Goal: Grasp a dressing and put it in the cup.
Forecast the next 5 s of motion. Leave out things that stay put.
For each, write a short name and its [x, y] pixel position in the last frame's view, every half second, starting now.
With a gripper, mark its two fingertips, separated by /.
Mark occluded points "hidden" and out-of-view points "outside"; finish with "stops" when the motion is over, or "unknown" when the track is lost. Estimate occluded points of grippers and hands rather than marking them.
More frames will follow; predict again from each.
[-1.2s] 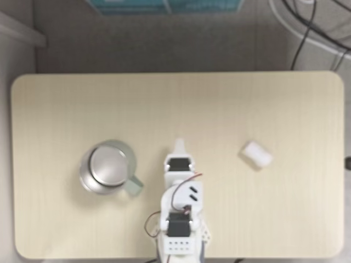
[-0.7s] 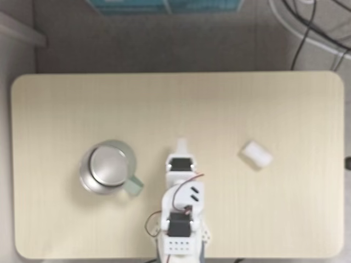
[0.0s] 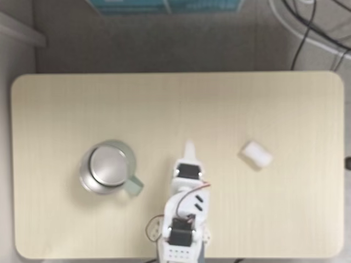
white dressing roll: [257, 155] [257, 155] hidden hidden hidden hidden [234, 147] [178, 147] [152, 154] [127, 162] [114, 166]
white robot gripper: [190, 140]/[190, 143] [242, 135]/[238, 143] [256, 136]/[259, 147] [245, 142]/[262, 153] [233, 148]/[264, 159] [240, 149]/[262, 157] [234, 142]/[244, 148] [179, 140]/[187, 146] [149, 150]/[159, 154] [120, 159]/[131, 162] [97, 164]/[114, 168]

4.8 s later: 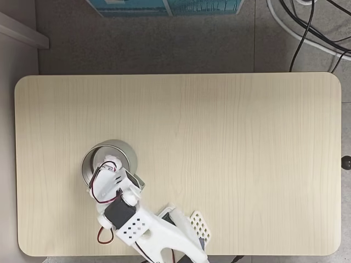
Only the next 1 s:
white robot gripper: [102, 165]/[114, 167] [90, 162]/[114, 168] [85, 175]/[111, 181]

